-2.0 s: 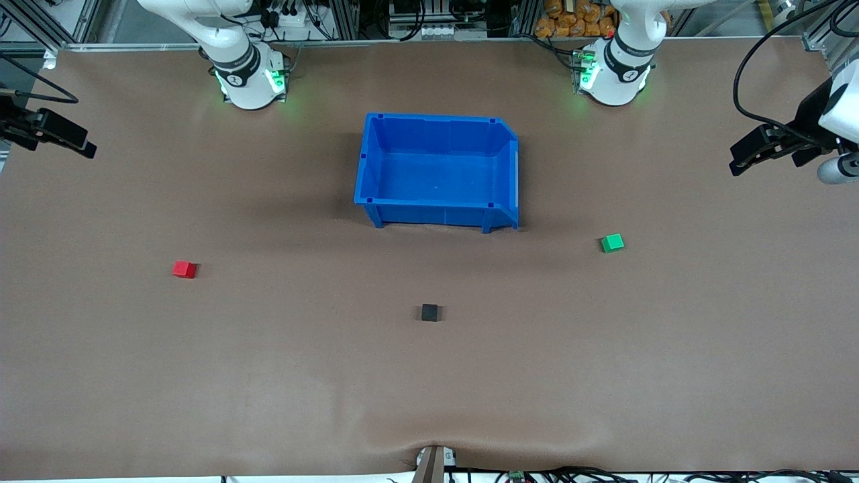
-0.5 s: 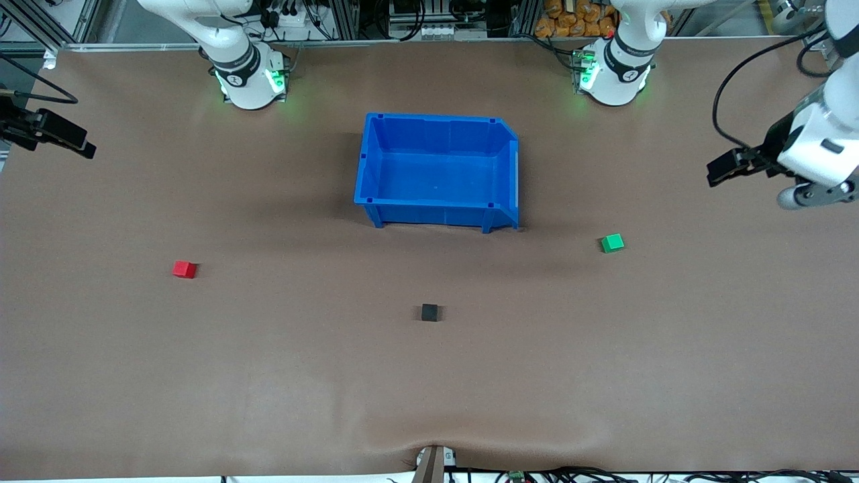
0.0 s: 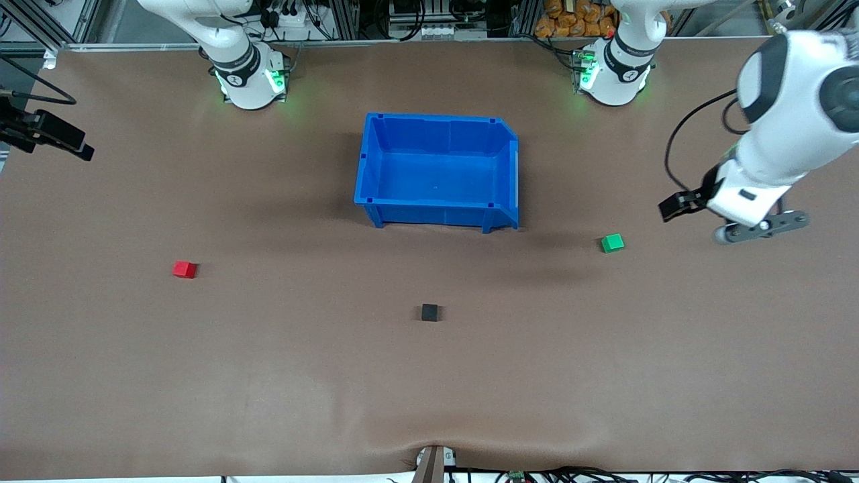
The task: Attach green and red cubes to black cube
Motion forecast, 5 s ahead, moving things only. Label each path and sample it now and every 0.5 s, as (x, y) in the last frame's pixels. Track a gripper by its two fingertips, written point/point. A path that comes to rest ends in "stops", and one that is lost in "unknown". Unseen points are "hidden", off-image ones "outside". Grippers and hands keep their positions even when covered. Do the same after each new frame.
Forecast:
green cube: (612, 243) (612, 243) (612, 243) (612, 243) (612, 243) (612, 243) (613, 243) (616, 244) (621, 251) (606, 264) (570, 287)
robot's left gripper: (669, 220)/(714, 210) (627, 239)/(664, 230) (602, 251)/(634, 242) (600, 251)/(631, 242) (602, 250)/(627, 242) (604, 250)/(626, 243) (607, 251)/(624, 245) (610, 253)/(623, 248) (619, 260)/(632, 255) (614, 274)/(625, 265) (571, 299)/(577, 286)
robot's right gripper: (37, 148)/(90, 155) (54, 189)/(105, 195) (70, 210)/(118, 218) (86, 220)/(130, 228) (104, 219)/(146, 227) (109, 224)/(151, 232) (133, 267)/(172, 275) (152, 273)/(188, 278) (168, 269)/(193, 273) (172, 268)/(192, 271) (185, 268)/(199, 271)

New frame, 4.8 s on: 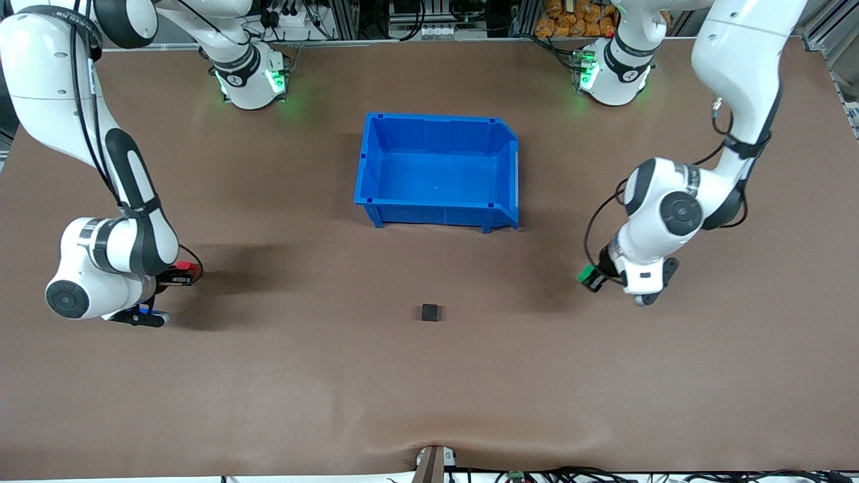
red cube: (185, 270) (215, 267) (305, 283) (343, 292) (382, 301) (415, 309) stops
green cube: (589, 275) (545, 303) (515, 313) (495, 313) (475, 313) (457, 312) (453, 311) (453, 313) (459, 320) (457, 318) (453, 315)
robot's left gripper: (588, 286)/(596, 275) (548, 314)/(553, 299) (520, 323)/(522, 308) (490, 323)/(489, 308) (470, 324)/(468, 309) (463, 319)/(461, 304) (458, 318)/(456, 303) (457, 318)/(455, 304) (465, 329)/(463, 314) (463, 327)/(461, 313) (453, 325)/(452, 311)
robot's right gripper: (175, 269)/(190, 271) (206, 262)/(220, 268) (301, 276)/(309, 290) (364, 286)/(367, 301) (400, 297)/(398, 312) (416, 301)/(414, 316) (415, 291)/(412, 323) (365, 299)/(366, 338) (283, 316)/(293, 355) (155, 284)/(173, 320) (74, 207)/(120, 218)

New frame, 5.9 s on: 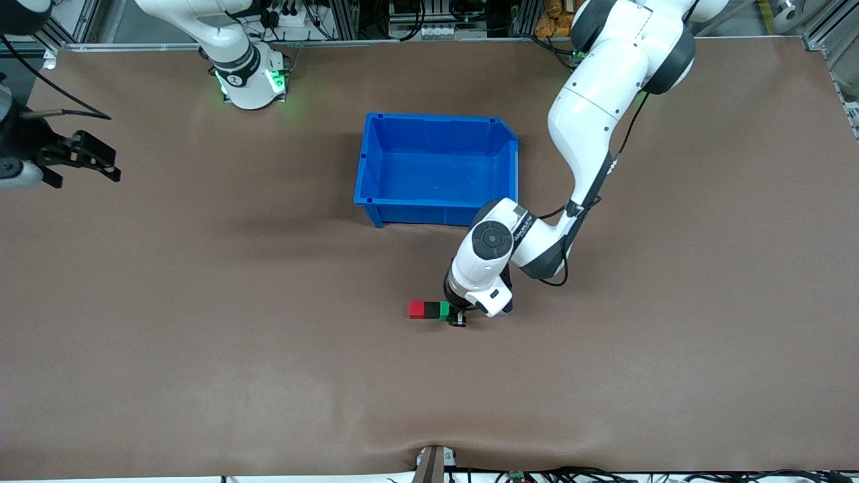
red cube: (416, 309) (416, 307) (417, 298) (417, 286) stops
green cube: (447, 310) (446, 309) (446, 300) (446, 287) stops
black cube: (432, 310) (431, 308) (431, 299) (431, 286) stops
robot's left gripper: (451, 317)/(450, 303) (449, 315)/(449, 301) (449, 306)/(449, 291) (449, 293)/(449, 279) (455, 298)/(458, 270) (488, 304)/(500, 267) (564, 272)/(597, 239) (648, 230)/(698, 208) (703, 174)/(763, 163) (702, 156)/(759, 148) (706, 154)/(765, 149)
robot's right gripper: (63, 182)/(116, 176) (27, 171)/(88, 166) (25, 174)/(85, 169) (27, 176)/(86, 171) stops

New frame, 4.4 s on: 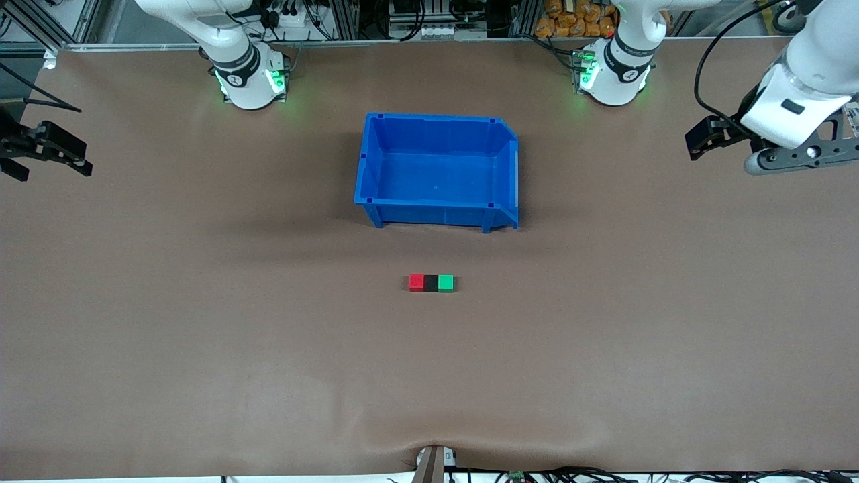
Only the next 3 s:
robot's left gripper: (697, 158)/(755, 150) (706, 155)/(764, 148) (701, 153)/(759, 148) (709, 152)/(768, 147) (718, 152)/(777, 146) (728, 152)/(788, 149) (725, 152)/(785, 148)

